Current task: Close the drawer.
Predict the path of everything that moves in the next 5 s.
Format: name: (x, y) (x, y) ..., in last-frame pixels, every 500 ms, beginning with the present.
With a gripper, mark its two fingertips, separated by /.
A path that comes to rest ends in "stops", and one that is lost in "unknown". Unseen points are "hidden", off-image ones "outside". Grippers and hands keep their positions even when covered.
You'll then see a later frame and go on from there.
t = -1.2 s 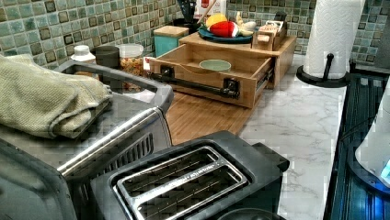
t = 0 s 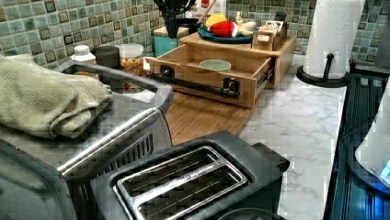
wooden drawer with black handle: (213, 72) (213, 72) (213, 72) (213, 72) (213, 72) (214, 72) (220, 68) (228, 62) (235, 57) stops
black robot gripper: (172, 39)/(174, 37) (167, 64)/(170, 61) (168, 87)/(171, 84) (176, 105)/(179, 103) (183, 108)/(185, 105) (190, 107)/(193, 104) (198, 99)/(200, 96) (210, 89)/(212, 86) (219, 80)/(221, 78) stops

